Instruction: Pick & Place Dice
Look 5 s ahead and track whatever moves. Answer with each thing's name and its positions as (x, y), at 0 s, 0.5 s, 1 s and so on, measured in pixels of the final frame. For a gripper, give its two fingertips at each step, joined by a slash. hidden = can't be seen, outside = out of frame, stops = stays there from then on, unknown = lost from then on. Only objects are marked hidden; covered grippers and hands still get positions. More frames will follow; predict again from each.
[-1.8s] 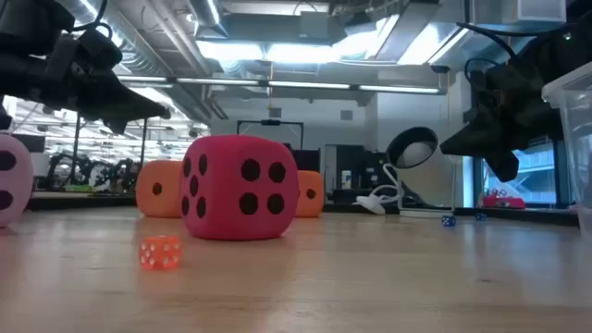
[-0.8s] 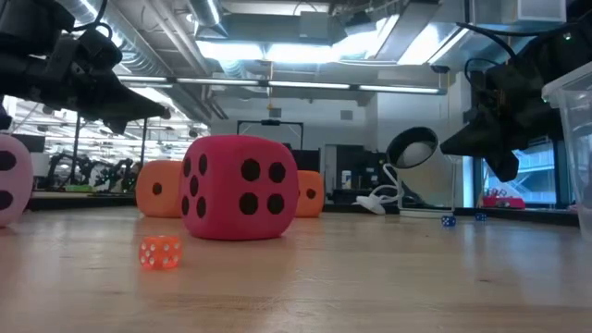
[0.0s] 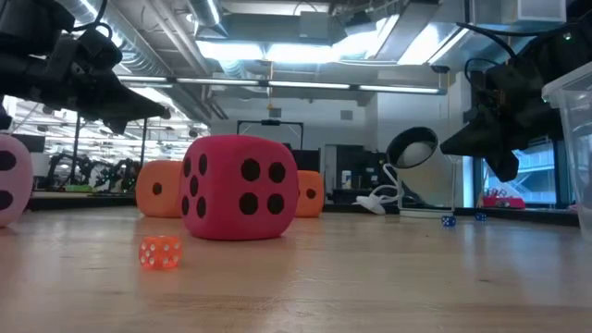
robot's left gripper: (164, 119)/(164, 119) (164, 119)/(164, 119) (164, 119)/(164, 119) (171, 112)/(171, 111) (187, 9)/(187, 8) (193, 37)/(193, 36) (195, 26)/(195, 26) (201, 11)/(201, 11) stops
robot's right gripper: (433, 139)/(434, 141) (433, 139)/(434, 141) (433, 139)/(434, 141) (424, 119)/(425, 122) (428, 11)/(427, 15) (427, 13)/(426, 17) outside (417, 12)/(417, 15) (411, 20)/(410, 23) (404, 71)/(408, 86) (416, 70)/(417, 80)

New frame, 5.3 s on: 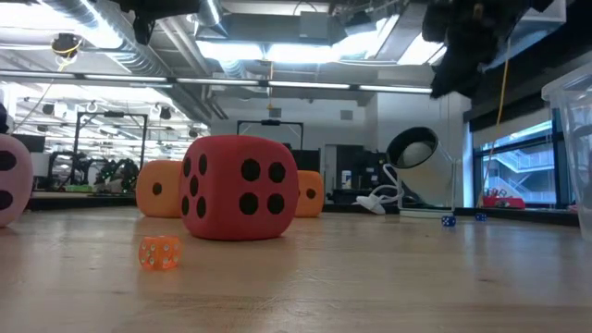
robot's left gripper: (201, 11)/(201, 11) (200, 16)/(200, 15) (200, 16)/(200, 16) (200, 16)/(200, 16) (200, 16)/(200, 15) (200, 15)/(200, 14) (200, 14)/(200, 14) (200, 14)/(200, 14) (199, 13)/(199, 13) outside outside
robot's right gripper: (424, 85)/(424, 95) (430, 136)/(438, 145) (443, 174)/(449, 177) (435, 180)/(444, 182) (433, 182)/(443, 183) (442, 204)/(453, 201) (439, 213)/(450, 211) (440, 215)/(446, 213) (443, 213)/(445, 212) (431, 166)/(435, 168) (429, 87)/(433, 91)

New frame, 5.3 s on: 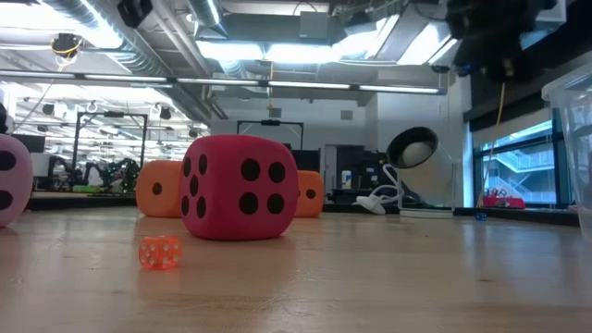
robot's left gripper: (184, 0)/outside (200, 15)/(200, 15) (204, 5)/(204, 5) (208, 13)/(208, 13) outside stops
robot's right gripper: (450, 57)/(452, 62) outside/(521, 7) outside outside outside outside outside outside outside outside outside

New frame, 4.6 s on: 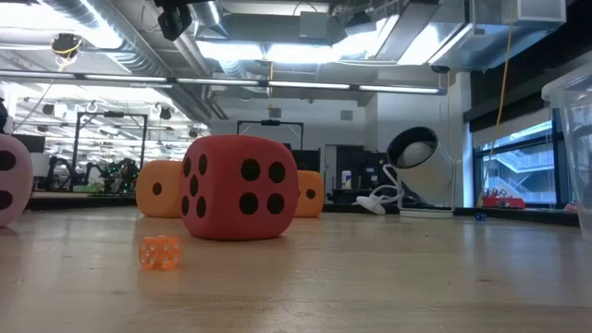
clear plastic bin: (575, 148) (573, 148) (572, 147) (572, 147) (572, 147) (568, 146) (567, 146) (569, 146) (562, 145) stops
robot's right gripper: outside outside (588, 12)/outside (570, 14)/outside (577, 28)/outside (569, 21)/outside outside outside outside outside outside

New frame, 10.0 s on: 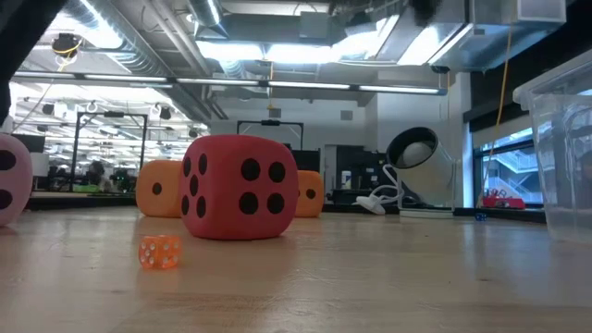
large red foam die: (240, 187) (240, 187) (240, 187) (240, 187) (240, 187) (244, 188) (298, 189) (328, 191) stops
robot's left gripper: outside outside outside (206, 49)/(206, 48) (195, 72)/(190, 53) (202, 123)/(187, 104) (264, 142)/(259, 128) (305, 92)/(304, 63) outside outside outside
robot's right gripper: outside outside outside/(451, 1) outside outside outside outside (389, 15)/(377, 33) (379, 30)/(357, 48) (348, 84)/(319, 75) (348, 100)/(317, 89)

